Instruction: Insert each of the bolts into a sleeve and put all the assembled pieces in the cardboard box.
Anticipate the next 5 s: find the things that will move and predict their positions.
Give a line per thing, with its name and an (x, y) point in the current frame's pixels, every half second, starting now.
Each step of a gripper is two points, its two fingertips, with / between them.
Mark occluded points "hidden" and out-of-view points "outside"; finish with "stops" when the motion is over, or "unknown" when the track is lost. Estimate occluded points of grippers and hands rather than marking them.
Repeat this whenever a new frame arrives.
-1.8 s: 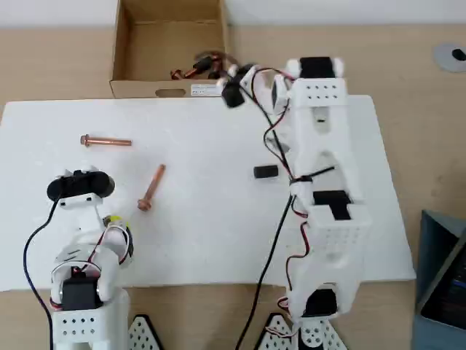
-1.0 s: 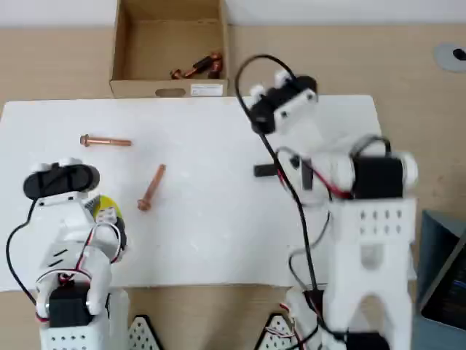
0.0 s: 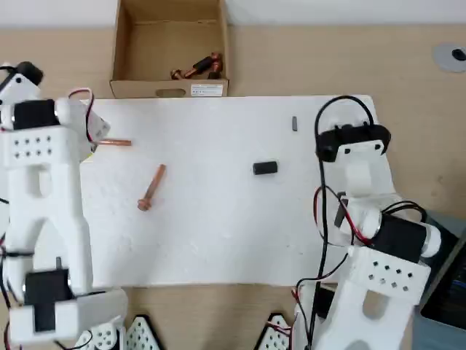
copper bolt: (106, 141) (106, 141) (106, 141) (106, 141) (104, 141) (102, 141) (100, 141) (96, 87) (140, 75) (129, 149) (131, 184)
black sleeve: (346, 198) (349, 198) (349, 196) (349, 196) (350, 195) (350, 195) (351, 194) (358, 184) (359, 186) (345, 182) (308, 158)
left gripper: (84, 158)/(101, 139) (92, 147)/(101, 136) (84, 149)/(93, 135) (87, 149)/(95, 136) (88, 146)/(95, 135) (88, 142)/(95, 134) (89, 139)/(95, 133) (83, 82)/(90, 75) (128, 58)/(142, 44) (117, 128)/(130, 127) (114, 170)/(129, 163)
right gripper: (340, 201)/(355, 198) (342, 201)/(357, 198) (343, 198)/(358, 196) (343, 198)/(358, 196) (343, 198)/(358, 195) (344, 197)/(358, 195) (344, 196)/(359, 194) (352, 189)/(367, 186) (352, 191)/(368, 188) (339, 188)/(354, 184) (300, 164)/(316, 159)

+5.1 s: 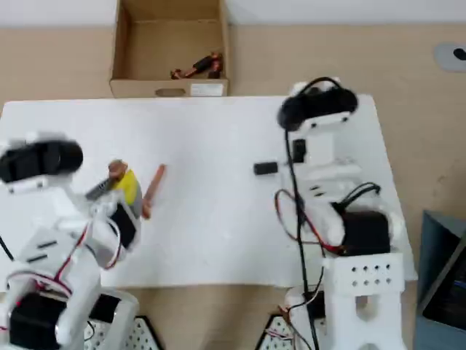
copper bolt: (131, 191) (138, 201) (153, 187) (167, 176) (171, 180) (176, 185) (183, 191) (192, 202) (200, 208) (209, 206) (218, 203)
black sleeve: (300, 153) (252, 179) (235, 190) (218, 202) (202, 212) (203, 211) (203, 211) (201, 211) (203, 209) (211, 206) (219, 203)
left gripper: (113, 179)/(129, 171) (119, 190)/(135, 183) (134, 179)/(150, 170) (145, 169)/(162, 161) (147, 170)/(165, 162) (153, 174)/(171, 166) (160, 182)/(179, 174) (170, 193)/(198, 187) (166, 196)/(196, 192) (142, 188)/(162, 185) (117, 180)/(129, 177)
right gripper: (293, 159)/(309, 154) (241, 182)/(259, 174) (227, 196)/(243, 186) (213, 209)/(226, 197) (198, 220)/(210, 207) (198, 219)/(211, 205) (199, 219)/(211, 205) (197, 218)/(209, 204) (199, 217)/(211, 203) (206, 213)/(219, 200) (213, 210)/(226, 197)

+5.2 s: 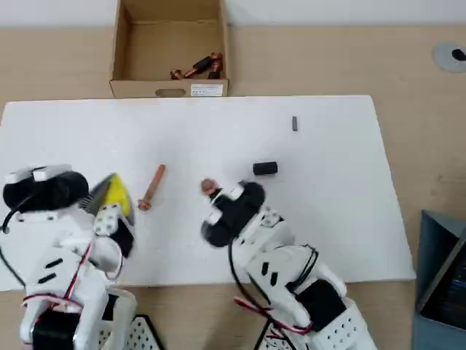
copper bolt: (222, 202) hidden hidden hidden hidden hidden (172, 85) stops
black sleeve: (222, 202) hidden hidden hidden hidden hidden hidden (180, 83) stops
left gripper: (108, 177)/(116, 174) (106, 193)/(114, 191) (104, 210)/(112, 207) (103, 219)/(111, 217) stops
right gripper: (216, 209)/(229, 196) (209, 147)/(222, 136) (201, 85)/(215, 76) (193, 55)/(205, 44) (185, 70)/(193, 57) (181, 78)/(189, 54) (182, 74)/(198, 36) (199, 70)/(220, 40) (237, 85)/(256, 60) (248, 121)/(260, 91) (259, 157)/(265, 123)

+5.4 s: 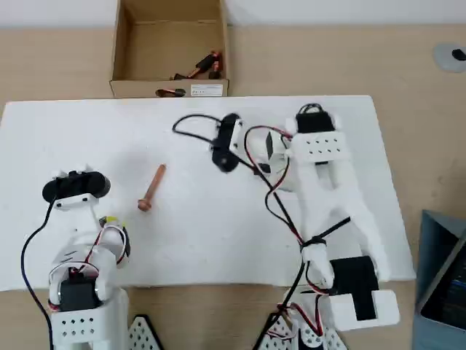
black sleeve: (265, 168) (265, 168) (265, 168) (265, 168) (264, 163) (271, 153) (301, 158) (337, 173) (347, 186) (356, 197) (360, 199)
left gripper: (103, 219)/(111, 217) (103, 219)/(111, 217) (103, 219)/(111, 217) (103, 219)/(111, 217) (103, 219)/(111, 217) (103, 219)/(111, 217) (93, 205)/(101, 203) (86, 185)/(95, 183) (110, 180)/(127, 177) (130, 177)/(153, 175) (134, 186)/(156, 188)
right gripper: (268, 185)/(269, 149) (268, 181)/(267, 150) (267, 179)/(265, 154) (266, 177)/(265, 159) (266, 171)/(264, 155) (270, 161)/(275, 147) (296, 164)/(309, 155) (330, 177)/(346, 172) (340, 190)/(356, 188) (349, 201)/(365, 201) (353, 203)/(369, 202)

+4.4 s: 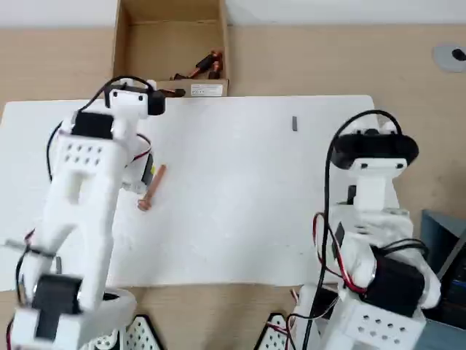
copper bolt: (151, 188) (151, 188) (151, 188) (151, 188) (140, 185) (122, 182) (104, 179) (92, 178) (88, 178) (93, 191) (95, 195)
left gripper: (130, 175)/(152, 172) (134, 184)/(155, 185) (137, 192)/(157, 197) (140, 193)/(154, 198) (133, 193)/(144, 195) (121, 192)/(130, 188) (108, 190)/(116, 182) (101, 183)/(106, 174) (98, 180)/(101, 170) (98, 180)/(100, 159) (82, 170)/(99, 134)

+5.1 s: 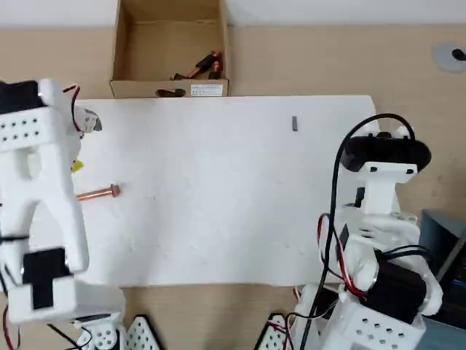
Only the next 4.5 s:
copper bolt: (95, 195) (95, 195) (95, 195) (95, 195) (95, 195) (95, 194) (95, 194) (94, 187) (94, 171) (93, 154)
left gripper: (78, 168)/(98, 128) (80, 181)/(110, 167) (81, 191)/(117, 198) (78, 187)/(103, 202) (74, 183)/(90, 205) (85, 184)/(97, 202) (96, 185)/(105, 199) (102, 178)/(110, 187) (100, 157)/(112, 163) (99, 136)/(114, 139)
right gripper: (355, 203)/(371, 203) (355, 203)/(371, 203) (355, 204)/(371, 204) (353, 205)/(369, 205) (352, 206)/(368, 206) (352, 206)/(368, 206) (352, 206)/(368, 206) (354, 205)/(370, 205) (359, 201)/(376, 201) (364, 197)/(381, 197)

